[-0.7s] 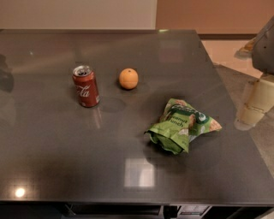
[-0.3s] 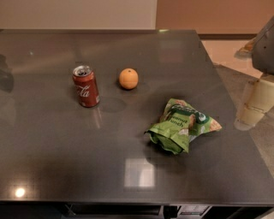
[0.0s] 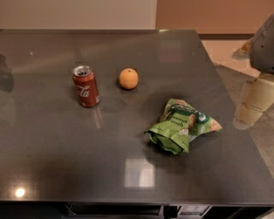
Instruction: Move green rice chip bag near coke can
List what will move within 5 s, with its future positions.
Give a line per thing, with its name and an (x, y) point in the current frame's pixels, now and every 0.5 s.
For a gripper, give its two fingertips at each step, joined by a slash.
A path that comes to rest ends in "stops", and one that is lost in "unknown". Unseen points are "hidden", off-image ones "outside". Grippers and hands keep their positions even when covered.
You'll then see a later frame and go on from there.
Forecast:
green rice chip bag: (182, 126) (182, 126) (182, 126) (182, 126) (182, 126) (179, 123) (177, 119) (165, 112) (153, 106) (146, 106) (139, 107)
robot gripper: (240, 127)/(234, 56) (223, 136)/(210, 69) (209, 149)/(188, 83) (199, 160)/(172, 97) (191, 163)/(164, 110) (182, 149)/(161, 113) (172, 136)/(158, 115) (159, 125)/(149, 107) (144, 117)/(138, 99) (130, 115)/(129, 98) (117, 114)/(121, 97)

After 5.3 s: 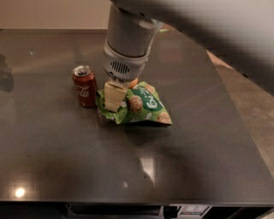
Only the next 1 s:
robot gripper: (110, 111)/(115, 95) (107, 108)/(113, 92) (107, 105)/(113, 90)

